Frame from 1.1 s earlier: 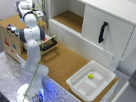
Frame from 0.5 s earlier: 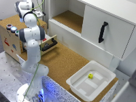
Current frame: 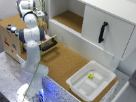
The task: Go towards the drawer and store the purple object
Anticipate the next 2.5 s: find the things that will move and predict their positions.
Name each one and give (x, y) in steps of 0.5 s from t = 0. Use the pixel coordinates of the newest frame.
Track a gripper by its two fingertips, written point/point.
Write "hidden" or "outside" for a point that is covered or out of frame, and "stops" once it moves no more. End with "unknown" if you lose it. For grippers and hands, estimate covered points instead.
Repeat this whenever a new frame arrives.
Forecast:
white robot arm gripper: (31, 26)/(33, 26) (33, 27)/(36, 28) (36, 32)/(38, 33) (39, 36)/(41, 36) (41, 36)/(43, 37) (42, 37)/(44, 38)

